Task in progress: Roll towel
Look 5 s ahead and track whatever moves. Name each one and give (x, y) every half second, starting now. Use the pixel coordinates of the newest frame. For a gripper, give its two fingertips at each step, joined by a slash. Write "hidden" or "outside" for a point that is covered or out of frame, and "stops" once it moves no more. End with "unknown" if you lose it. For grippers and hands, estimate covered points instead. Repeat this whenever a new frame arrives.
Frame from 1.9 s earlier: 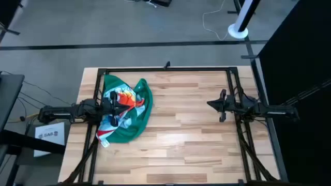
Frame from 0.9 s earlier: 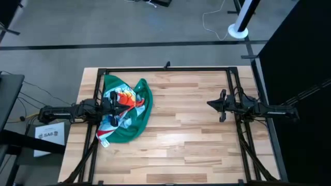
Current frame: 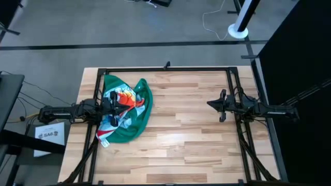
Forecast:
green dinosaur print towel: (124, 111) (124, 111) (124, 111) (124, 111) (124, 111) (124, 111) (124, 111) (125, 111) (149, 112) (164, 115) (169, 117)
left gripper: (130, 107)/(130, 106) (130, 107)/(130, 106) (126, 101)/(126, 100) (126, 108)/(126, 107) (137, 103)/(137, 101) (133, 104)/(130, 99) (129, 107)/(125, 102) (132, 107)/(130, 105) (158, 108)/(158, 107) (171, 112)/(171, 110) (168, 109)/(168, 108)

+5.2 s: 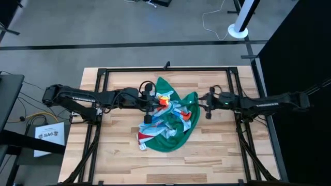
green dinosaur print towel: (170, 118) (168, 118) (169, 114) (169, 108) (165, 105) (163, 103) (161, 102) (171, 108) (166, 108) stops
left gripper: (165, 106)/(165, 105) (158, 104)/(158, 103) (146, 102)/(146, 101) (131, 90)/(131, 89) (130, 90)/(129, 89) (132, 74)/(132, 73) (133, 73)/(132, 72) (132, 83)/(132, 82) (132, 79)/(132, 78) (132, 82)/(132, 81) (131, 87)/(130, 86)
right gripper: (197, 99)/(197, 105) (185, 103)/(185, 105) (194, 93)/(194, 95) (212, 85)/(212, 87) (205, 83)/(205, 84) (202, 84)/(202, 85) (184, 111)/(184, 118) (197, 120)/(197, 121) (195, 120)/(195, 121) (195, 120)/(195, 123) (186, 124)/(186, 129)

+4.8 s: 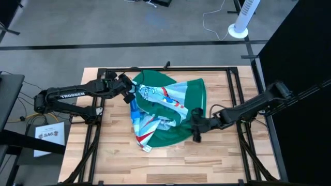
green dinosaur print towel: (166, 108) (164, 108) (164, 109) (164, 110) (163, 113) (163, 114) (163, 117) (163, 120) (161, 122) (158, 124) (156, 125)
left gripper: (132, 85)/(132, 84) (128, 90)/(128, 89) (129, 93)/(128, 92) (129, 95)/(128, 94) (124, 98)/(124, 97) (131, 108)/(129, 105) (130, 113)/(129, 108) (127, 116)/(127, 110) (125, 127)/(125, 122) (123, 145)/(124, 142) (124, 161)/(124, 160)
right gripper: (185, 121)/(185, 128) (186, 128)/(186, 131) (187, 131)/(187, 132) (182, 137)/(182, 139) (197, 133)/(197, 134) (185, 138)/(186, 144) (182, 145)/(183, 150) (182, 152)/(183, 155) (185, 153)/(186, 155) (190, 151)/(190, 152) (194, 154)/(194, 155)

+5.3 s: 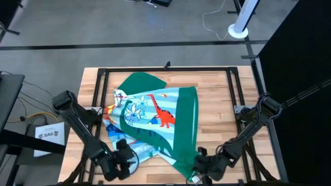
green dinosaur print towel: (154, 123) (153, 122) (156, 122) (158, 125) (159, 128) (160, 130) (166, 131) (171, 131) (169, 132) (167, 132) (172, 119)
left gripper: (129, 170)/(130, 169) (129, 158)/(130, 157) (120, 154)/(121, 153) (130, 148)/(131, 145) (140, 142)/(141, 138) (149, 136)/(152, 130) (143, 118)/(143, 114) (136, 100)/(135, 98) (131, 108)/(131, 106) (128, 122)/(128, 120) (146, 110)/(146, 108)
right gripper: (192, 168)/(193, 169) (188, 166)/(188, 168) (198, 150)/(198, 152) (195, 153)/(195, 155) (193, 157)/(193, 158) (191, 160)/(191, 161) (200, 155)/(200, 156) (210, 150)/(210, 151) (201, 138)/(201, 140) (189, 125)/(188, 126) (189, 118)/(188, 120)

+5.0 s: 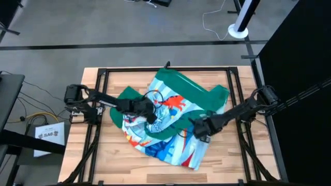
green dinosaur print towel: (172, 119) (165, 124) (165, 126) (165, 128) (165, 130) (167, 129) (169, 127) stops
left gripper: (146, 110)/(146, 108) (136, 116)/(136, 114) (131, 121)/(131, 119) (126, 126)/(127, 124) (125, 126)/(126, 125) (125, 120)/(126, 118) (121, 113)/(121, 111) (118, 110)/(118, 108) (116, 110)/(116, 108) (117, 106)/(115, 103) (119, 100)/(115, 96)
right gripper: (189, 118)/(188, 120) (194, 136)/(194, 138) (196, 138)/(195, 140) (197, 140)/(196, 141) (197, 136)/(197, 138) (199, 128)/(199, 130) (203, 120)/(203, 123) (197, 99)/(198, 105) (201, 88)/(201, 90) (207, 83)/(208, 84) (210, 78)/(212, 80)

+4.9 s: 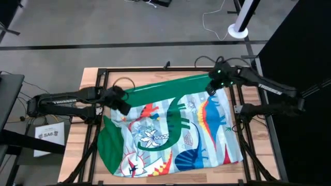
left gripper: (117, 104)/(113, 99) (126, 86)/(119, 86) (134, 88)/(127, 91) (133, 89)/(126, 92) (130, 91)/(125, 93) (128, 92)/(126, 92) (128, 89)/(127, 90) (129, 86)/(128, 87) (130, 83)/(128, 83) (133, 83)/(129, 84) (137, 83)/(131, 84)
right gripper: (212, 79)/(213, 80) (201, 78)/(207, 78) (202, 75)/(209, 75) (202, 75)/(209, 75) (203, 76)/(209, 76) (206, 76)/(208, 76) (208, 75)/(210, 75) (210, 71)/(212, 71) (212, 66)/(213, 66) (206, 71)/(212, 73) (206, 71)/(212, 73)

